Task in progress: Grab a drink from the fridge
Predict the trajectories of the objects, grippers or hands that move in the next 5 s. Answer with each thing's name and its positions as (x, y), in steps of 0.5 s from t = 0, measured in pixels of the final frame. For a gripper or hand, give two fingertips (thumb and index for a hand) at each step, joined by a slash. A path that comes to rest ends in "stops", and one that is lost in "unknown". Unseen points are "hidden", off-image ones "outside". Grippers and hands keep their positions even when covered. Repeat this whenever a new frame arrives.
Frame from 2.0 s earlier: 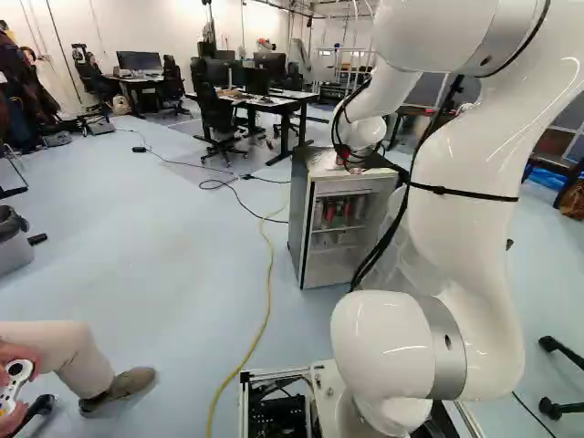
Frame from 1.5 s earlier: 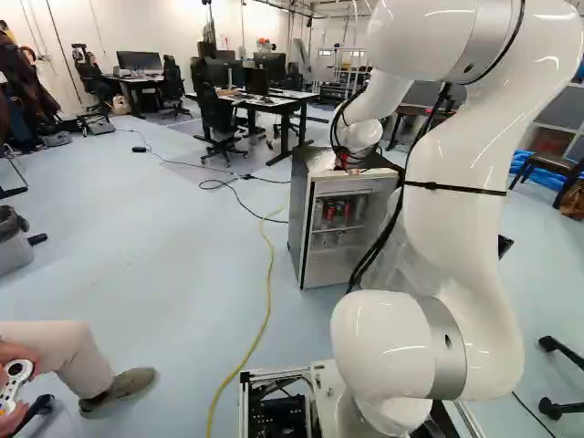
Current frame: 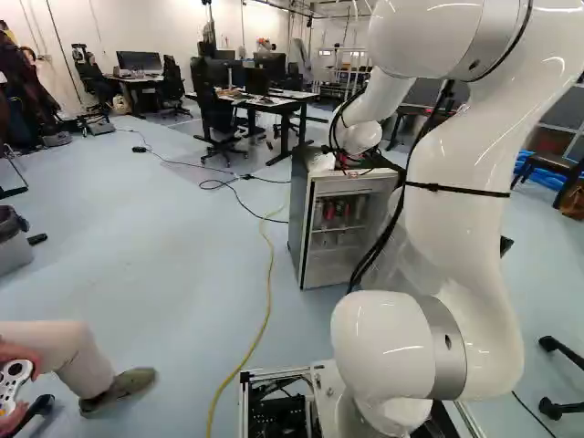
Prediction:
robot's right gripper: (327, 153)/(357, 156) (325, 156)/(357, 159) (329, 161)/(362, 164) (344, 166)/(379, 173) (358, 171)/(395, 180) (372, 172)/(410, 183) (387, 165)/(427, 177) (401, 165)/(441, 178) (414, 167)/(454, 184) (427, 171)/(467, 191) (440, 175)/(478, 198)

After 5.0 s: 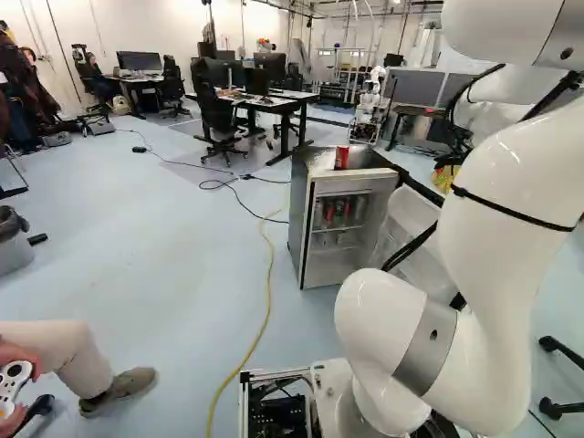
black mini fridge door: (431, 256) (431, 256) (431, 256) (431, 256) (431, 256) (431, 256) (431, 256) (428, 257) (424, 258) (415, 260) (403, 261)
robot's right gripper: (440, 175)/(478, 198) (450, 180)/(488, 205) (457, 182)/(493, 209) (460, 190)/(492, 218) (456, 200)/(486, 229) (453, 204)/(481, 234) (452, 205)/(480, 234) (448, 206)/(477, 235) (444, 207)/(473, 237) (438, 208)/(467, 238) (429, 209)/(459, 240)

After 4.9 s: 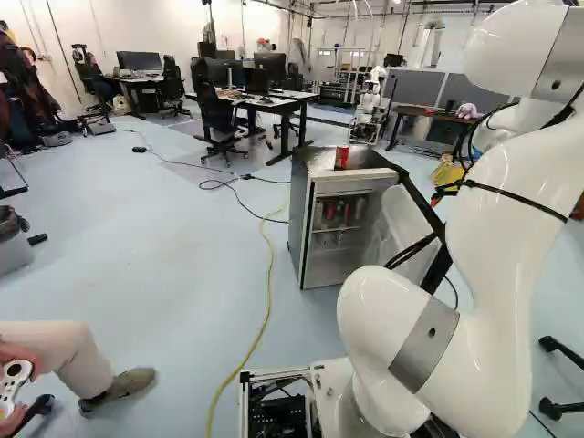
black mini fridge door: (405, 261) (393, 261) (381, 260) (370, 258) (361, 256) (357, 252) (355, 247) (353, 241) (351, 236) stops
robot's right gripper: (431, 209)/(460, 239) (421, 210)/(451, 240) (409, 211)/(439, 241) (396, 212)/(426, 241) (381, 211)/(412, 239) (365, 209)/(396, 234) (349, 204)/(380, 227) (334, 199)/(364, 219) (329, 198)/(360, 218) (330, 201)/(360, 220) (335, 205)/(367, 223)

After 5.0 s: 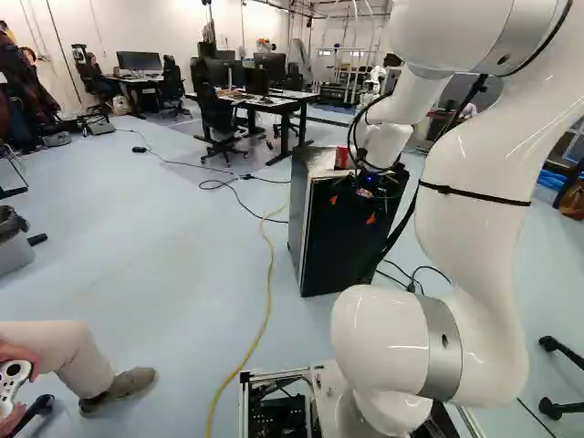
robot's right gripper: (335, 205)/(367, 223) (338, 206)/(373, 218) (339, 201)/(374, 205) (338, 198)/(371, 197) (337, 197)/(370, 196) (336, 195)/(369, 194) (335, 193)/(367, 192) (334, 192)/(366, 190) (334, 195)/(366, 194) (332, 195)/(366, 193) (331, 187)/(366, 185)

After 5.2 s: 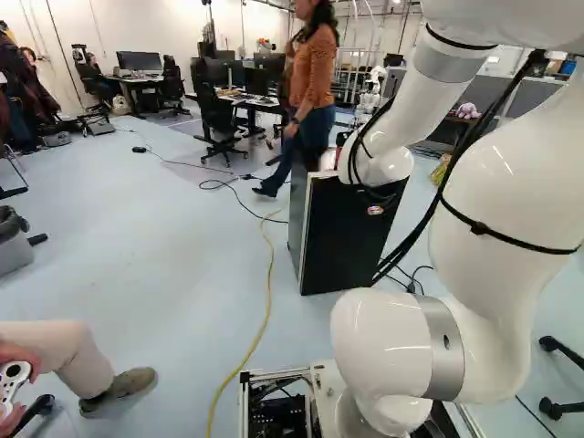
robot's right gripper: (332, 183)/(368, 181) (332, 168)/(367, 166) (329, 158)/(363, 158) (329, 152)/(362, 156) (328, 150)/(359, 156) (326, 155)/(357, 160) (325, 149)/(356, 153) (327, 148)/(357, 152) (331, 148)/(353, 151) (337, 148)/(347, 150) (338, 142)/(348, 143)

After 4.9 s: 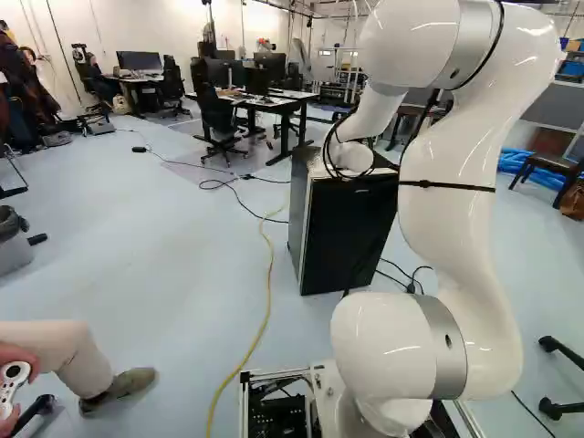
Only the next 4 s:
human hand on the right: (2, 381)/(30, 381) (2, 391)/(29, 388) (0, 406)/(13, 419) (0, 415)/(7, 427) (1, 396)/(14, 408) (6, 373)/(22, 381) (10, 362)/(26, 364) stops
human hand on the left: (1, 421)/(18, 405) (1, 432)/(18, 416) outside outside outside (1, 413)/(11, 412) (3, 384)/(18, 392) stops
robot's right gripper: (338, 144)/(348, 145) (339, 137)/(349, 139) (337, 139)/(348, 140) (333, 142)/(344, 143) (327, 149)/(339, 150) (321, 164)/(333, 164) (316, 179)/(329, 179) (314, 190)/(328, 190) (313, 195)/(327, 194)

